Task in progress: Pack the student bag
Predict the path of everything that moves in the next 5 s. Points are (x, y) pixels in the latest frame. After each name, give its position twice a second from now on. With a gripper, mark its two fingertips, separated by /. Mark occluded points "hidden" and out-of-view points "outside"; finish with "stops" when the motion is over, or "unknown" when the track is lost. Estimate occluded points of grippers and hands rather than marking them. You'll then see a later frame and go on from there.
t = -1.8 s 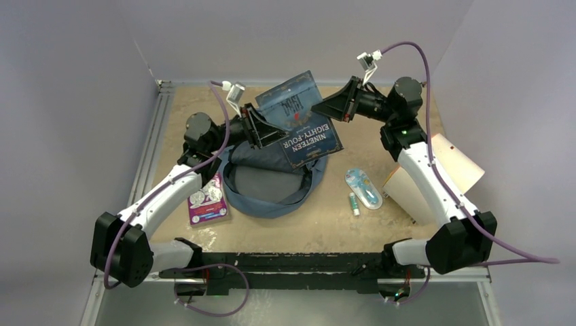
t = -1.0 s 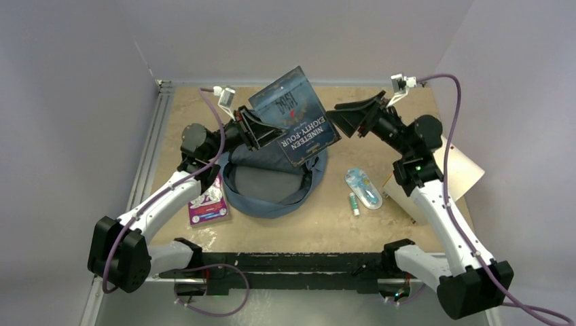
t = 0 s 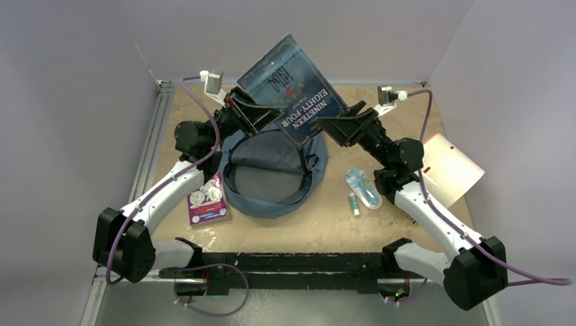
dark blue Nineteen Eighty-Four book: (292, 91) (292, 90) (292, 91) (292, 93) (288, 109) (281, 137) (282, 157) (291, 156) (293, 150) (302, 128) (306, 115)
robot's left gripper: (284, 104)/(285, 107) (284, 103)/(284, 106) (283, 104)/(284, 107) (284, 105)/(284, 108) (279, 120)/(280, 123) (269, 146)/(271, 151) (270, 165)/(270, 170) (278, 161)/(278, 165) (278, 143)/(280, 157) (265, 140)/(269, 158) (268, 122)/(269, 139)
robot's right gripper: (317, 118)/(315, 112) (309, 115)/(308, 112) (308, 115)/(307, 114) (308, 116)/(307, 115) (323, 121)/(337, 115) (315, 136)/(330, 116) (304, 154)/(307, 129) (298, 154)/(296, 142) (295, 143)/(295, 140) (311, 117)/(311, 115) (320, 103)/(318, 100)

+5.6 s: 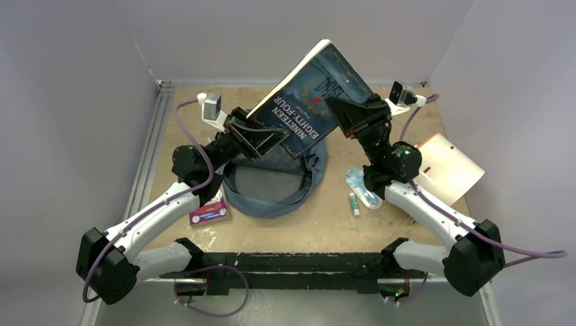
dark blue Nineteen Eighty-Four book: (311, 99) (309, 114) (287, 156) (280, 188) (276, 192) (265, 185) (271, 178) (272, 172) (272, 161) stops
robot's left gripper: (290, 124)/(290, 128) (290, 138)/(290, 142) (264, 176)/(264, 181) (261, 197)/(261, 201) (255, 189)/(256, 194) (239, 186)/(240, 191) (250, 171)/(251, 176) (251, 170)/(255, 187) (259, 169)/(264, 185) (254, 168)/(260, 182) (256, 169)/(261, 180)
robot's right gripper: (327, 95)/(326, 93) (332, 114)/(333, 99) (308, 155)/(312, 133) (308, 181)/(305, 160) (302, 176)/(304, 151) (300, 180)/(296, 157) (298, 173)/(296, 170) (298, 167)/(297, 162) (295, 153)/(295, 149) stops

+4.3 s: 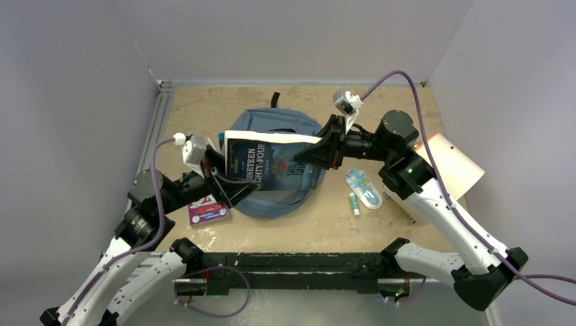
dark blue Nineteen Eighty-Four book: (272, 161) (273, 164) (274, 164) (251, 169) (228, 175) (209, 178) (205, 179) (203, 179) (203, 179) (205, 177) (225, 173)
robot's left gripper: (255, 168)/(262, 182) (255, 169)/(260, 180) (258, 170)/(262, 177) (256, 169)/(258, 172) (228, 183)/(232, 182) (203, 184)/(207, 181) (199, 185)/(202, 183) (198, 186)/(201, 183) (198, 186)/(201, 183) (200, 184)/(203, 181) (222, 179)/(225, 176)
robot's right gripper: (295, 153)/(295, 149) (296, 154)/(297, 150) (297, 153)/(298, 149) (299, 148)/(305, 136) (306, 125)/(318, 120) (270, 162)/(278, 148) (266, 173)/(269, 153) (267, 169)/(269, 151) (268, 167)/(270, 152) (262, 153)/(262, 153) (262, 139)/(262, 139)

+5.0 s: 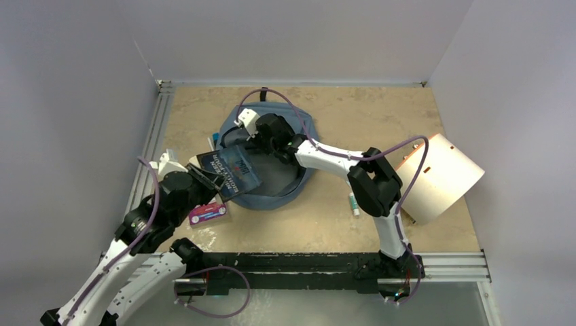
dark blue Nineteen Eighty-Four book: (227, 173) (240, 168) (250, 165) (256, 160) (262, 153) (267, 147) (276, 141) (286, 136) (290, 134) (291, 134) (293, 138)
blue-grey backpack: (267, 156) (282, 154) (286, 149) stops
robot's left gripper: (223, 178)/(226, 175) (235, 174)/(237, 171) (243, 168)/(245, 165) (256, 164)/(258, 161) (260, 159)/(262, 156) (264, 150)/(265, 147) (273, 145)/(274, 142) (286, 138)/(287, 135) (290, 139)/(293, 133) (283, 145)/(294, 134) (271, 149)/(285, 138)
robot's right gripper: (263, 139)/(263, 139) (282, 138)/(282, 138) (285, 126)/(285, 126) (285, 125)/(285, 125) (286, 120)/(286, 120) (284, 123)/(284, 123) (286, 123)/(286, 123) stops

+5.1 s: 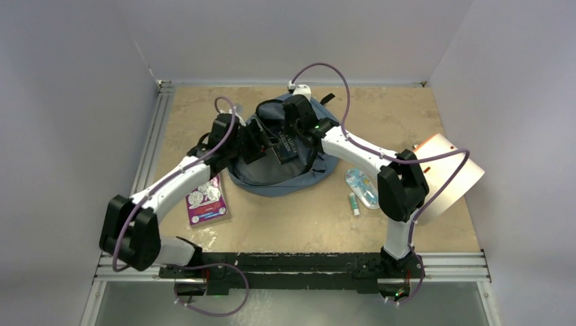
magenta paperback book: (205, 195) (205, 195) (205, 195) (205, 195) (205, 195) (205, 195) (205, 195) (205, 194) (205, 194) (208, 192) (219, 179)
robot's left gripper: (266, 153)/(281, 142) (227, 169)/(247, 159) (206, 190)/(229, 180) (207, 189)/(231, 180) (187, 181)/(208, 167) (180, 188)/(196, 169) (183, 198)/(197, 179) (191, 205)/(206, 187) (193, 208)/(208, 190) (191, 186)/(207, 168) (199, 197)/(214, 177)
robot's right gripper: (290, 125)/(290, 125) (284, 133)/(286, 133) (279, 143)/(291, 142) (276, 122)/(292, 122) (239, 164)/(255, 162) (215, 195)/(230, 192) (218, 199)/(233, 196) (217, 202)/(230, 199) (226, 196)/(226, 196) (226, 193)/(226, 193) (236, 170)/(236, 170)

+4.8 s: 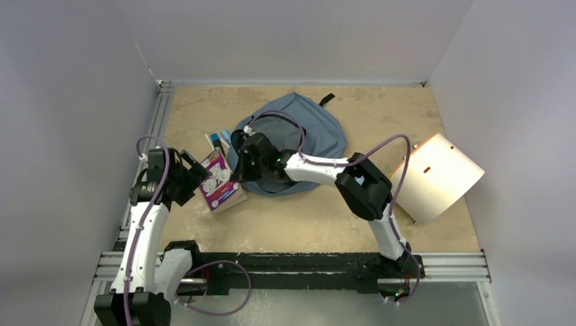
magenta paperback book: (218, 181) (222, 177) (223, 176) (215, 165) (208, 154) (210, 148) (248, 159) (255, 154) (259, 149) (260, 155) (256, 154)
robot's left gripper: (195, 192)/(210, 173) (206, 204)/(219, 185) (215, 202)/(225, 184) (220, 188)/(222, 182) (209, 171)/(211, 166) (200, 160)/(204, 156) (230, 166)/(233, 167) (233, 156)/(236, 160) (232, 151)/(235, 159) (237, 157)/(239, 165) (237, 156)/(239, 165)
robot's right gripper: (233, 178)/(234, 178) (240, 172)/(240, 172) (242, 171)/(242, 171) (244, 171)/(245, 171) (241, 165)/(252, 166) (252, 147)/(265, 143) (275, 141)/(292, 126) (279, 153)/(293, 127) (278, 146)/(290, 118) (276, 164)/(279, 131) (273, 157)/(273, 151)

